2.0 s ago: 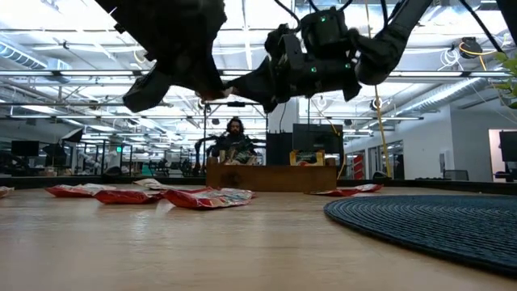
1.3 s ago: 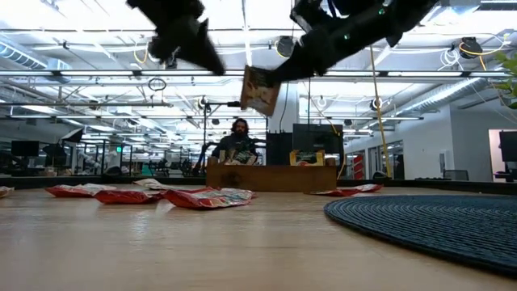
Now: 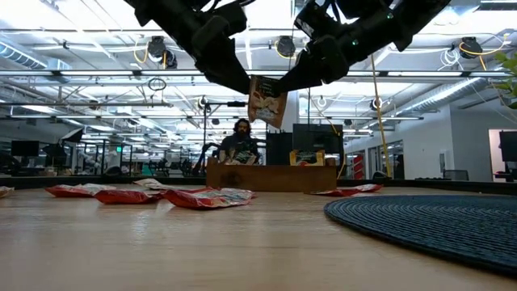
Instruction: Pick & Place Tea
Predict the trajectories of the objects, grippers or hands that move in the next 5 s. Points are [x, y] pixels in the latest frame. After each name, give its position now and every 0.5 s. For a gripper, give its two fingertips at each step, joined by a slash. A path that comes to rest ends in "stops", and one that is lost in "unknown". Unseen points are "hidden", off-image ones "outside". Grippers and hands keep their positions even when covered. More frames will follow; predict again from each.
brown tea packet: [267, 102] [270, 101] [267, 99] [264, 96] [261, 94] [239, 115] [233, 140] [234, 150] [236, 161] [236, 166] [235, 168]
robot's left gripper: [253, 91]/[254, 87] [254, 85]/[255, 80] [255, 85]/[256, 76] [260, 78]/[262, 69] [258, 85]/[260, 81] [244, 99]/[244, 99] [237, 129]/[237, 129] [239, 142]/[239, 142] [237, 157]/[237, 158] [238, 156]/[239, 156] [237, 133]/[240, 134]
robot's right gripper: [273, 90]/[273, 90] [273, 90]/[273, 90] [273, 90]/[273, 90] [269, 82]/[269, 82] [268, 80]/[268, 80] [278, 97]/[278, 97] stops

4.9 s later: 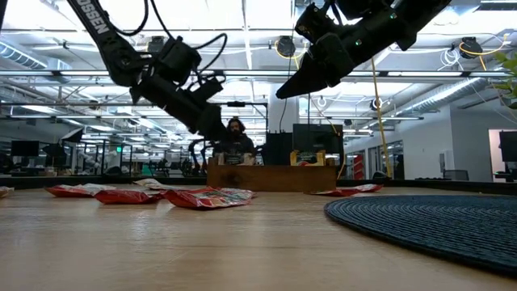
robot's left gripper: [236, 139]/[239, 140] [242, 118]/[245, 118] [242, 101]/[245, 100] [234, 99]/[236, 100] stops
robot's right gripper: [277, 95]/[277, 95] [278, 96]/[278, 96] [263, 134]/[264, 134] [259, 154]/[262, 153] [255, 157]/[258, 157] [256, 155]/[256, 156] [254, 155]/[255, 155] [249, 164]/[252, 165] [249, 154]/[249, 154] [251, 154]/[251, 154] [245, 149]/[247, 149]

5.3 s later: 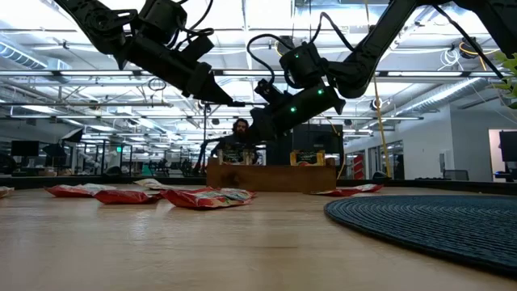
brown tea packet: [155, 185] [155, 185] [155, 185] [155, 185] [156, 185] [164, 184] [190, 160] [216, 130] [231, 136] [234, 151] [234, 155]
robot's left gripper: [233, 101]/[235, 101] [183, 153]/[185, 155] [151, 168]/[158, 165] [136, 191]/[148, 187] [148, 190]/[159, 183] [154, 188]/[155, 187] [171, 148]/[171, 148] [207, 100]/[207, 100] [221, 133]/[221, 133] [224, 140]/[224, 140] [223, 146]/[223, 146]
robot's right gripper: [242, 141]/[245, 140] [254, 98]/[256, 98] [268, 83]/[269, 84] [271, 88]/[272, 90] [272, 89]/[272, 90] [272, 89]/[272, 91] [284, 109]/[284, 111] [290, 111]/[290, 114] [295, 114]/[294, 116] stops

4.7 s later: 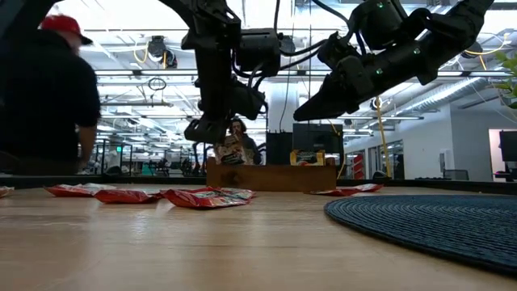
brown tea packet: [233, 153] [234, 157] [234, 161] stops
brown tea packet: [99, 187] [99, 187] [99, 187] [99, 187] [99, 187] [99, 187] [100, 186] [103, 185] [111, 183] [158, 146] [201, 110]
robot's left gripper: [221, 142]/[221, 142] [224, 149]/[224, 149] [223, 152]/[223, 153] [229, 131]/[225, 142] [189, 91]/[192, 97] [86, 152]/[104, 158] [83, 187]/[118, 193] [67, 199]/[106, 204] [86, 199]/[104, 201] [151, 161]/[152, 161] [213, 92]/[211, 93]
robot's right gripper: [295, 114]/[295, 116] [295, 114]/[295, 116] [295, 113]/[295, 116] [296, 116]/[296, 118] [302, 123]/[302, 124] [310, 105]/[309, 108] [314, 96]/[311, 99] [314, 97]/[311, 100] [314, 97]/[311, 100] [314, 95]/[311, 98] [296, 61]/[294, 68]

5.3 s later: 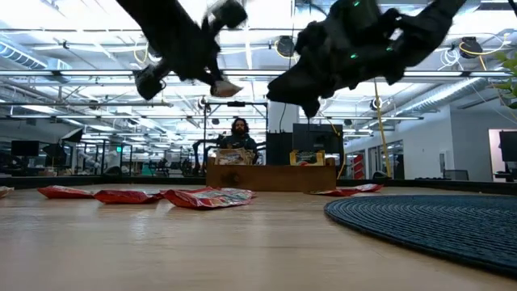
brown tea packet: [225, 88] [225, 112] [233, 102] [238, 96] [241, 89] [247, 78] [251, 77] [242, 90] [237, 94] [236, 91] [235, 88]
robot's left gripper: [224, 88]/[223, 88] [228, 104]/[228, 104] [237, 91]/[237, 91] [238, 89]/[237, 89] [237, 85]/[237, 86] [239, 73]/[238, 76] [245, 58]/[242, 69] [212, 52]/[225, 69] [207, 100]/[218, 97] [224, 82]/[230, 69] [236, 78]/[240, 62]
robot's right gripper: [269, 88]/[268, 94] [266, 75]/[264, 85] [244, 78]/[238, 98] [237, 80]/[234, 88] [233, 73]/[233, 73] [241, 74]/[241, 74] [241, 76]/[241, 76] [246, 86]/[246, 86] [249, 83]/[249, 83] [246, 79]/[246, 79] [245, 74]/[245, 74]

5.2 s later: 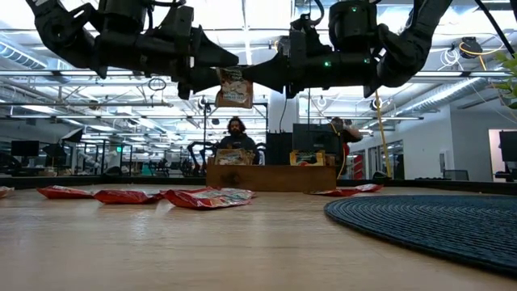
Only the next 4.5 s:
brown tea packet: [234, 87] [236, 89] [233, 95] [224, 109] [231, 138] [231, 149] [232, 151] [229, 157] [230, 161] [231, 162]
robot's left gripper: [237, 76]/[241, 60] [240, 63]/[240, 62] [240, 66]/[240, 66] [227, 92]/[227, 92] [237, 116]/[237, 116] [237, 131]/[237, 131] [239, 125]/[239, 125] [235, 142]/[235, 143] [239, 148]/[239, 148] [237, 144]/[237, 146]
robot's right gripper: [245, 75]/[245, 75] [245, 77]/[245, 77] [245, 76]/[245, 76] [246, 87]/[246, 87] stops

